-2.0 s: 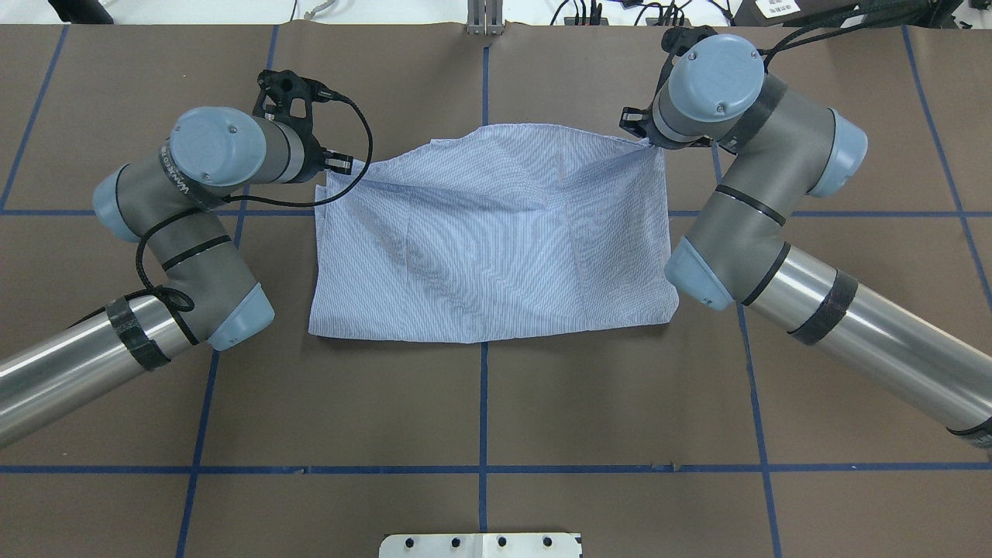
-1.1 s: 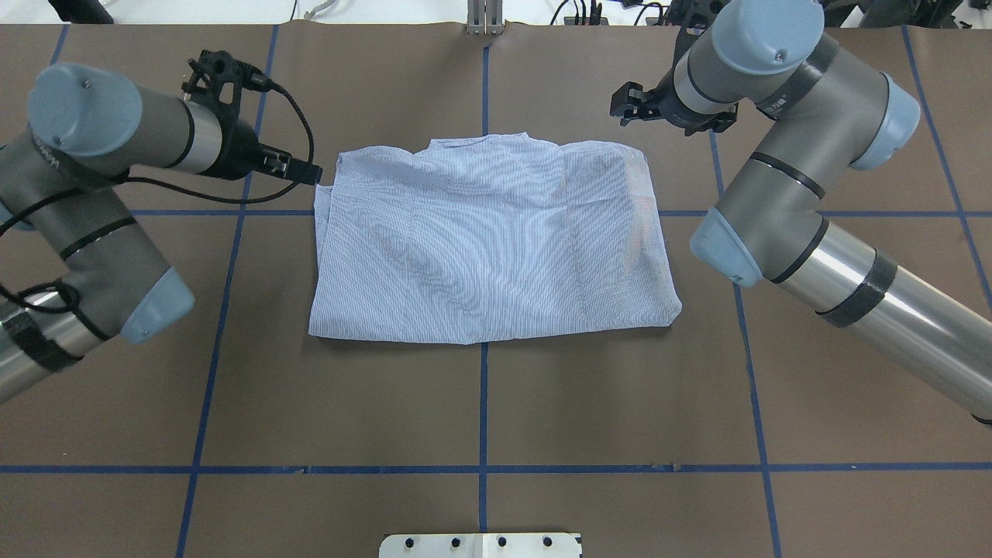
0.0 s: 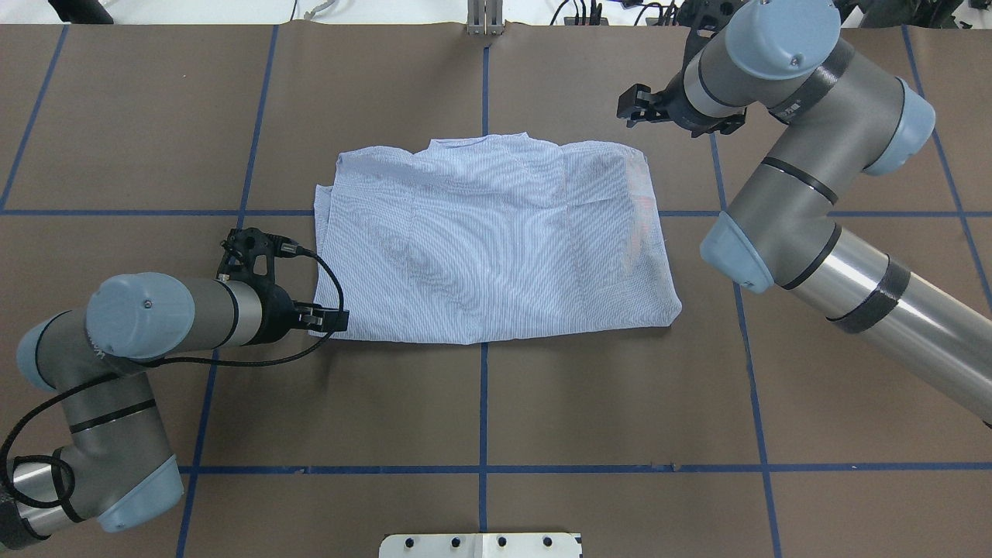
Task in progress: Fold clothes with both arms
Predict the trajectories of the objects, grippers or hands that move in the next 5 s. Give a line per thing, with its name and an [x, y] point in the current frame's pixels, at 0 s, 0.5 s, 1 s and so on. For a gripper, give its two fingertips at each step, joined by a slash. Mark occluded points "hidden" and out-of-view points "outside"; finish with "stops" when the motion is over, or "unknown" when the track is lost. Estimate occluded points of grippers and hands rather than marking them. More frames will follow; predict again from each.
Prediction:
light blue striped shirt: [494, 242] [494, 242] [494, 242] [467, 234] [412, 217] [406, 195] stops
robot's left gripper: [298, 307]/[348, 317] [313, 323]/[351, 329] [333, 327]/[334, 327] [277, 249]/[278, 249] [258, 124]/[259, 124] [308, 64]/[309, 64] [278, 28]/[308, 40] [233, 42]/[288, 60] [246, 196]/[304, 197] [295, 317]/[347, 298] [306, 333]/[345, 315]
robot's right gripper: [631, 122]/[690, 131] [630, 122]/[690, 131] [629, 122]/[688, 131] [625, 124]/[684, 133] [620, 128]/[679, 137] [612, 134]/[671, 143] [594, 140]/[653, 152] [545, 164]/[603, 186] [527, 204]/[583, 236] stops

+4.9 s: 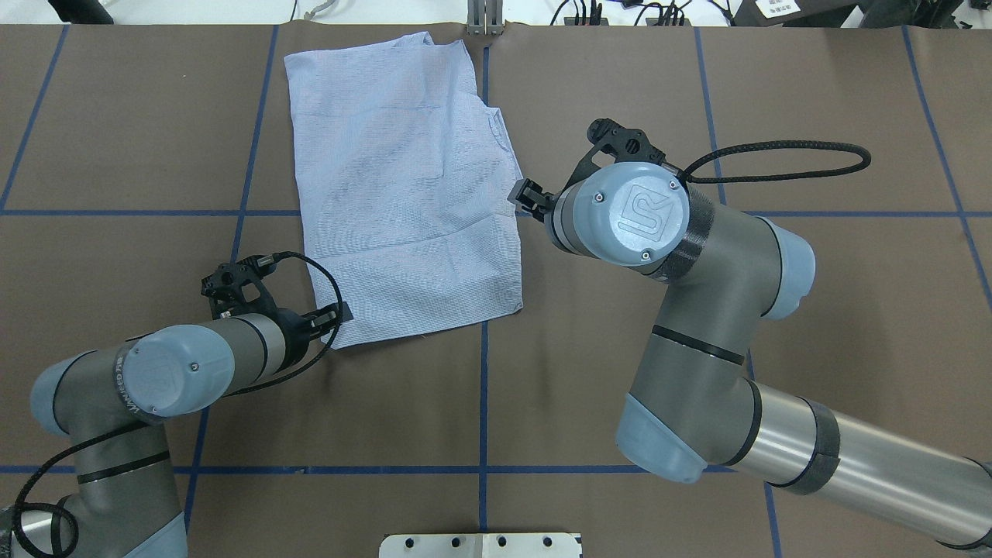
robot's left gripper: [305, 332]/[345, 314] [311, 334]/[349, 318] [322, 330]/[346, 320] [326, 330]/[342, 323] [335, 326]/[335, 326] stops
robot's right gripper: [529, 207]/[584, 239] [530, 206]/[585, 238] [533, 208]/[588, 240] [535, 211]/[590, 243] [530, 232]/[581, 263] [513, 256]/[552, 291] [495, 263]/[533, 297] [486, 259]/[522, 292] [479, 258]/[516, 291] [479, 260]/[512, 290] [491, 273]/[495, 277]

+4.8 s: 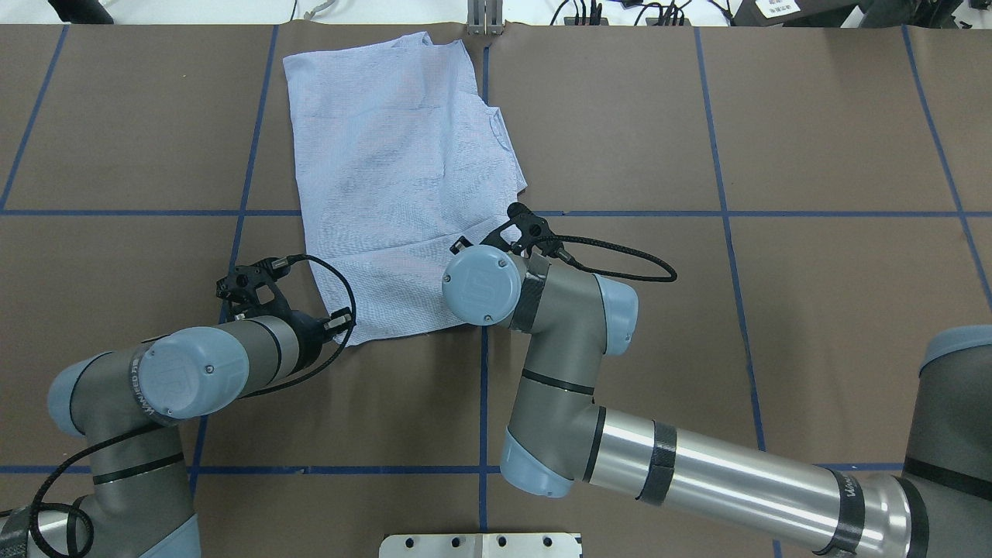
light blue striped shirt: [403, 192] [411, 198] [432, 227] [466, 289] [479, 314] [480, 305] [482, 296] [480, 287] [480, 280] stops
robot's left gripper: [340, 325]/[340, 325] [343, 324]/[343, 324] [367, 326]/[367, 326] [374, 367]/[374, 366] [382, 359]/[383, 359] [386, 282]/[386, 282] [399, 243]/[399, 243] [393, 231]/[393, 231] [395, 229]/[395, 229] [390, 224]/[399, 223] [328, 180]/[376, 185]
robot's right gripper: [484, 265]/[504, 284] [490, 271]/[491, 273] [523, 294]/[524, 295] [558, 360]/[560, 362] [576, 344]/[578, 346] [556, 294]/[558, 296] [541, 257]/[543, 259] [538, 233]/[539, 234] [529, 217]/[531, 218] [531, 198]/[546, 205] [547, 157]/[602, 175]

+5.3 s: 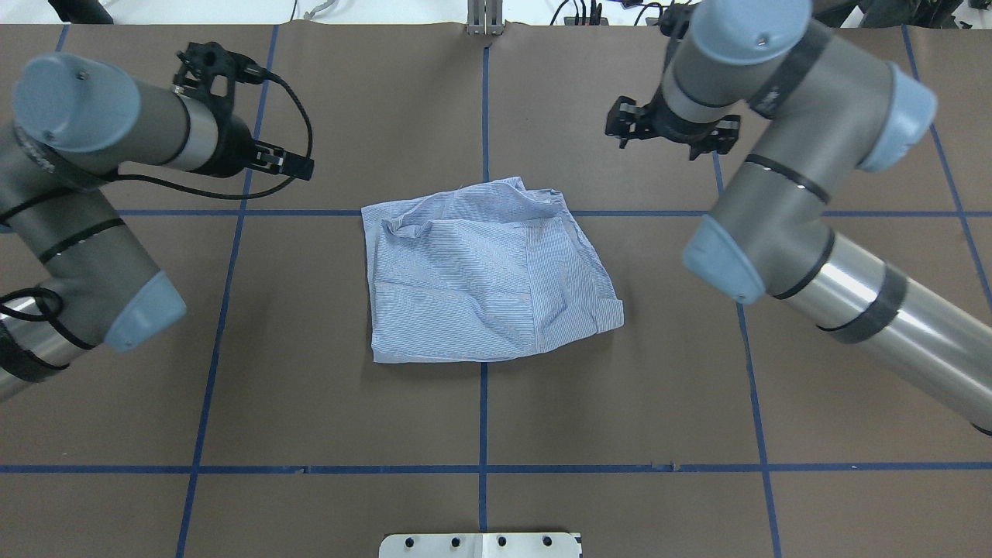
robot's left gripper: [248, 152]/[303, 170] [37, 106]/[89, 143] outside outside outside outside outside outside outside outside outside
robot's right gripper: [629, 144]/[693, 154] [871, 159]/[942, 150] outside outside outside outside stops

